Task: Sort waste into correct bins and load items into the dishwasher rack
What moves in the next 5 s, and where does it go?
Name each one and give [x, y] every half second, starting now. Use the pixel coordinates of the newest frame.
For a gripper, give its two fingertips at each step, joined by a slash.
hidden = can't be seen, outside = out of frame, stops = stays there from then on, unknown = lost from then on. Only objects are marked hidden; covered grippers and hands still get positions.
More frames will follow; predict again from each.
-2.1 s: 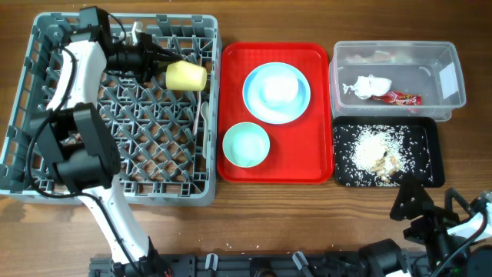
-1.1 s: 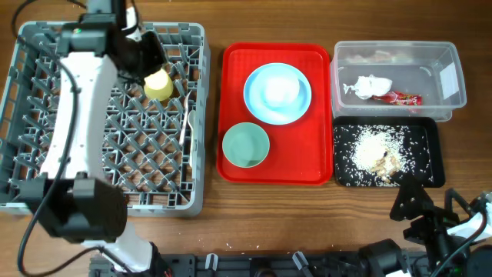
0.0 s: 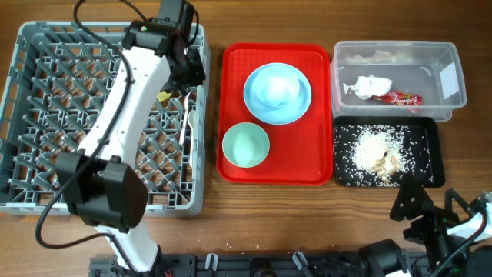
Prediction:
yellow cup: [158, 85] [154, 79] [160, 76] [164, 74] [165, 74] stops
light blue bowl: [277, 86] [277, 86] [277, 86] [277, 86] [277, 86] [277, 86] [277, 86] [277, 86] [216, 88] [161, 98] [169, 118]
grey dishwasher rack: [103, 118] [103, 118] [108, 111] [111, 108] [110, 109] [112, 112] stops
white plastic fork: [185, 118] [185, 118] [189, 115] [191, 114] [192, 114] [196, 114] stops
cream plastic spoon: [192, 136] [192, 136] [195, 133] [197, 131] [198, 131] [203, 132] stops
robot's left gripper: [180, 83]/[194, 80] [197, 99]/[205, 97] [201, 88]/[202, 88] [210, 86]/[210, 86] [210, 86]/[211, 87] [207, 91]/[219, 90] [242, 66]/[259, 66] [289, 97]/[303, 101] [291, 82]/[291, 82] [166, 100]/[166, 100] [163, 104]/[163, 103]

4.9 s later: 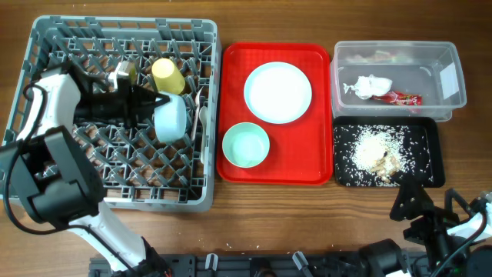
light blue bowl: [171, 117] [164, 123] [157, 129] stops
mint green bowl: [246, 145] [246, 145] [246, 145] [234, 115] [219, 77] [204, 39] [194, 63] stops
light blue plate: [278, 93] [278, 93] [278, 93] [278, 93] [278, 93] [278, 93] [278, 93] [278, 93] [278, 93] [269, 69] [182, 67]
robot's left gripper: [169, 101]/[169, 100] [118, 118]/[120, 88] [239, 102]/[261, 101] [267, 143]/[275, 145] [275, 113]/[275, 113] [200, 27]/[200, 27] [188, 47]/[187, 24] [184, 30]/[204, 10] [303, 103]/[321, 107] [305, 105]/[305, 105] [182, 45]/[182, 45]

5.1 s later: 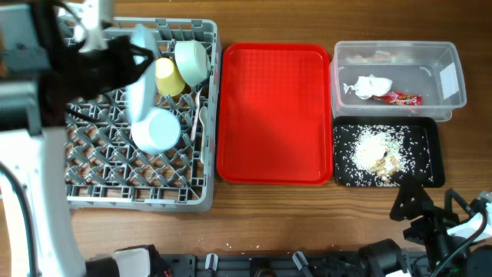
light blue plate: [141, 74] [104, 78] [101, 77] [98, 76] [83, 37] hidden hidden [129, 50] stops
robot's left gripper: [155, 55]/[155, 55] [129, 66]/[129, 66] [82, 91]/[110, 67] [68, 104]/[77, 95] [19, 22]/[19, 22] [69, 14]/[69, 14] [109, 24]/[109, 24] [145, 33]/[185, 44] [176, 37]/[217, 44] stops
robot's right gripper: [407, 174]/[448, 190] [407, 174]/[448, 190] [407, 174]/[448, 190] [407, 174]/[448, 190] [407, 174]/[448, 190] [407, 174]/[448, 190] [407, 174]/[448, 190] [407, 174]/[448, 190] [407, 174]/[448, 190] [426, 131]/[472, 129] [350, 139]/[390, 138]

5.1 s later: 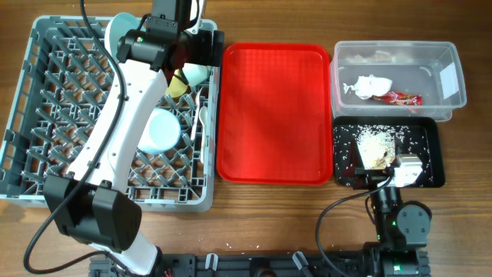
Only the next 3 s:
robot's left gripper: [177, 38]/[218, 45] [177, 38]/[218, 45] [44, 69]/[122, 79] [98, 154]/[152, 160] [92, 141]/[130, 133] [124, 147]/[166, 146] [120, 147]/[162, 146]

